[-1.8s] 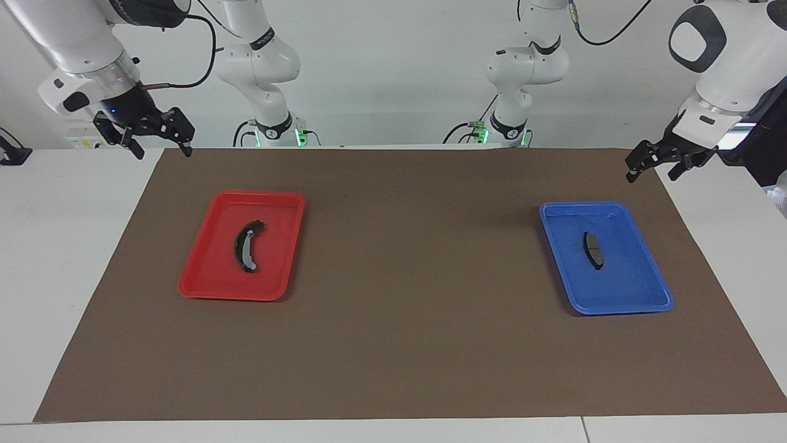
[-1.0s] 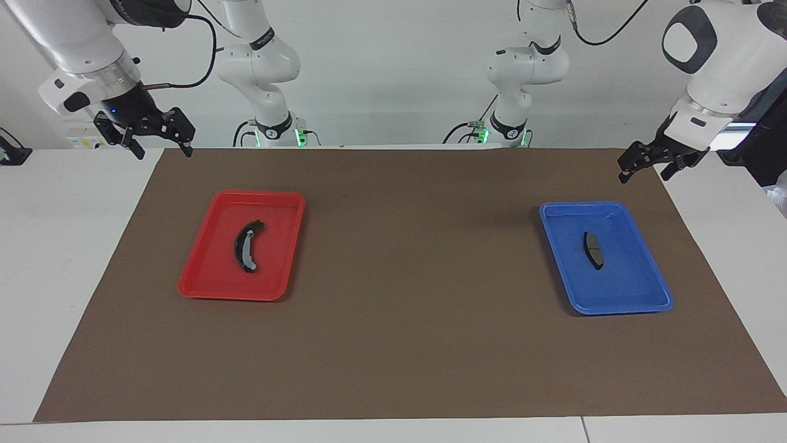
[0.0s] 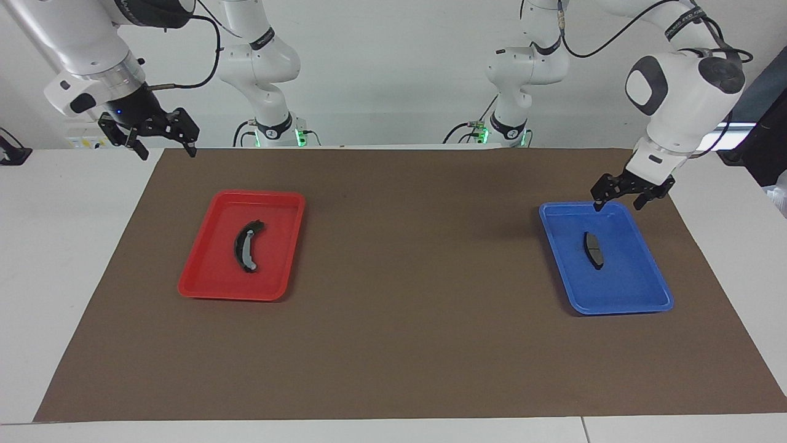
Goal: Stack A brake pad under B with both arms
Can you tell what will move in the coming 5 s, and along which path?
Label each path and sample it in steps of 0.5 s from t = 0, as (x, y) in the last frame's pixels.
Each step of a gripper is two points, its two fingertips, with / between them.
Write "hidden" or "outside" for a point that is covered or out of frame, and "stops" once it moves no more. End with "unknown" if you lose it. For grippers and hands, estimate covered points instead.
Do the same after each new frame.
small dark brake pad: (594, 250) (594, 250) (594, 250) (594, 250) (595, 247) (597, 238) (551, 237) (480, 245) (429, 247) stops
robot's left gripper: (602, 207)/(639, 205) (589, 231)/(623, 230) (589, 245)/(621, 244) (581, 248)/(611, 248) (589, 245)/(603, 245) (594, 233)/(609, 232) (548, 232)/(563, 231) (469, 242)/(484, 242) (421, 246)/(435, 245) (418, 250)/(433, 249) (428, 253)/(461, 249)

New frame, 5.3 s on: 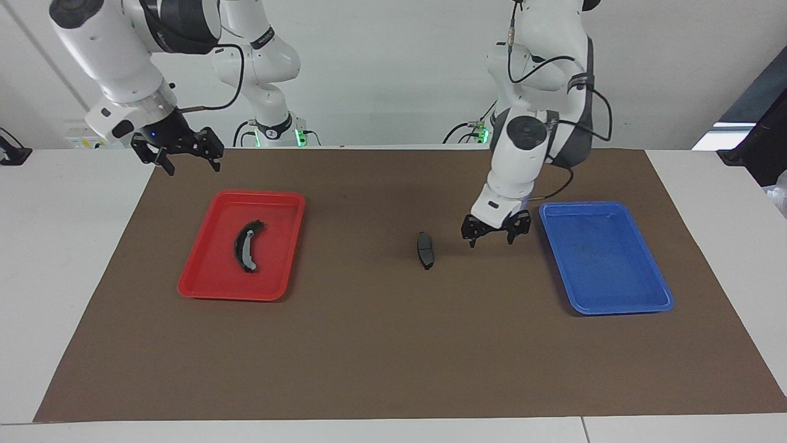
curved grey and black brake pad: (247, 246) (247, 246) (247, 246) (247, 246) (246, 246) (259, 244) (330, 235) (399, 232) (420, 241) stops
robot's left gripper: (473, 245)/(508, 242) (567, 218)/(605, 217) (618, 189)/(657, 186) (630, 178)/(669, 174) (634, 175)/(672, 170) (619, 175)/(658, 172) (604, 175)/(645, 173) (597, 174)/(637, 173) (595, 171)/(635, 170) (602, 171)/(641, 169) (602, 171)/(641, 169)
robot's right gripper: (171, 171)/(214, 167) (220, 229)/(255, 226) (228, 241)/(260, 238) (224, 244)/(252, 242) (230, 247)/(251, 246) (231, 245)/(247, 244) (323, 231)/(339, 228) (393, 236)/(407, 232) (404, 248)/(418, 245) (412, 244)/(426, 241) (412, 247)/(426, 244)

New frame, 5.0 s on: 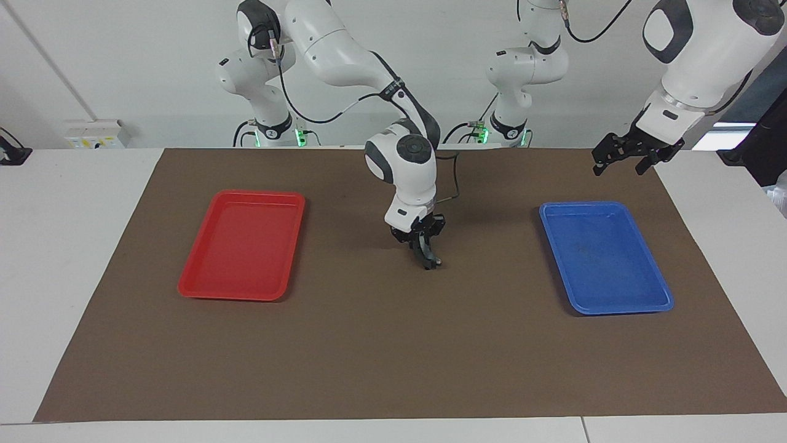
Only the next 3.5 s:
robot's right gripper: (412, 247)/(426, 244) (405, 249)/(437, 243) (382, 251)/(418, 247) (251, 192)/(294, 196) (160, 142)/(204, 144) (153, 153)/(196, 155) (146, 153)/(189, 154) (141, 156)/(186, 157)

